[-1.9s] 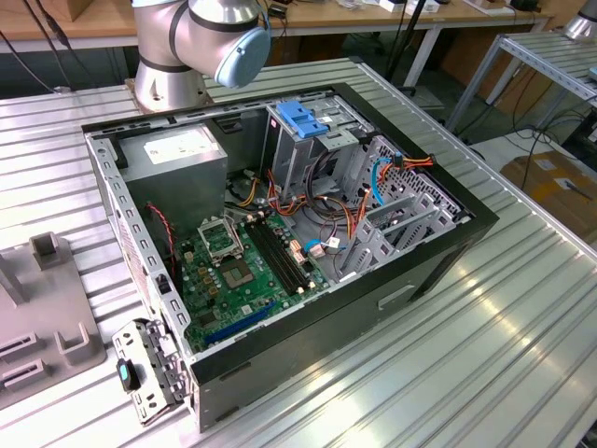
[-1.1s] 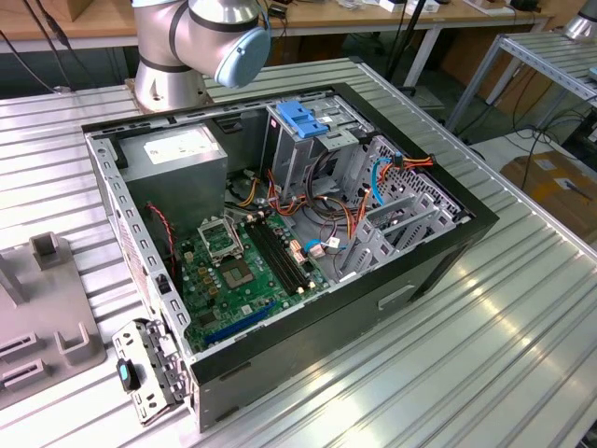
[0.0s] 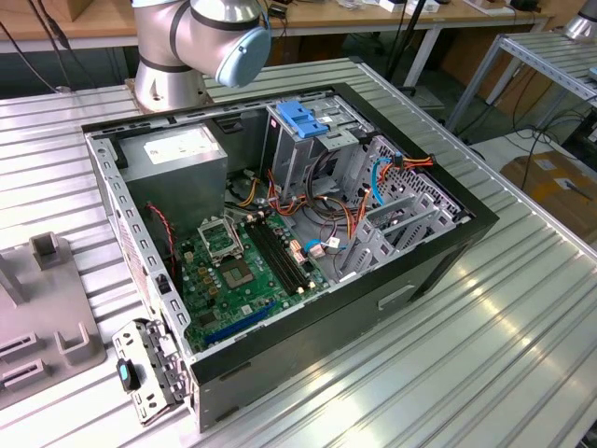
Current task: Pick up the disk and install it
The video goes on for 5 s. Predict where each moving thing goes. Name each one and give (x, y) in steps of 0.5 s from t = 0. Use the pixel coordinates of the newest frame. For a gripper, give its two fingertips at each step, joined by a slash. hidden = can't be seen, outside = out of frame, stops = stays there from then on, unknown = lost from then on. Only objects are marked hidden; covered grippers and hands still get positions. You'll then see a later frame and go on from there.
hard disk in blue caddy: hidden hidden hidden hidden (1, 142) (2, 134) (3, 121) (3, 117) (4, 113) (4, 108) (4, 104)

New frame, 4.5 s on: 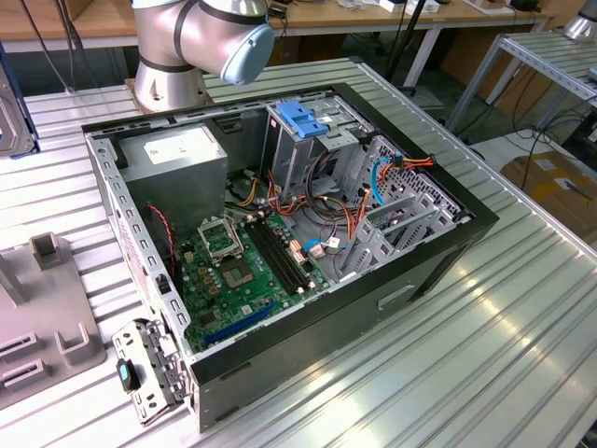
hard disk in blue caddy: (4, 108) (4, 104) (5, 101) (5, 100) (5, 98) (6, 96) (7, 94) (10, 90) (14, 86) (17, 82) (23, 81)

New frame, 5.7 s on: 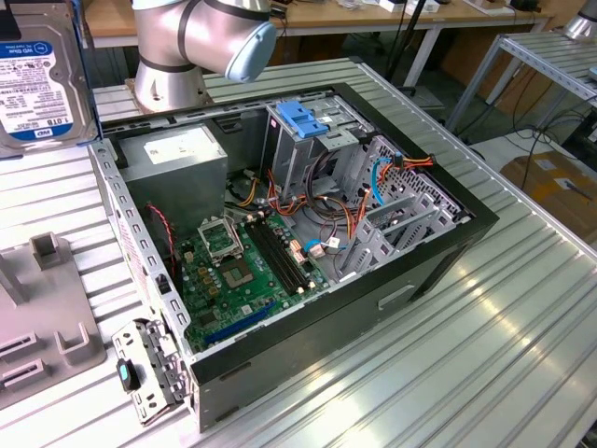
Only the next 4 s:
hard disk in blue caddy: (31, 80) (34, 80) (37, 79) (39, 79) (41, 78) (42, 78) (42, 78) (46, 78) (57, 77)
gripper: (0, 28)/(6, 42) (5, 27)/(11, 42) (10, 27)/(15, 42) (12, 27)/(18, 41) (14, 27)/(20, 41) (15, 27)/(21, 41) (15, 27)/(21, 41) (15, 27)/(21, 41) (30, 26)/(37, 40)

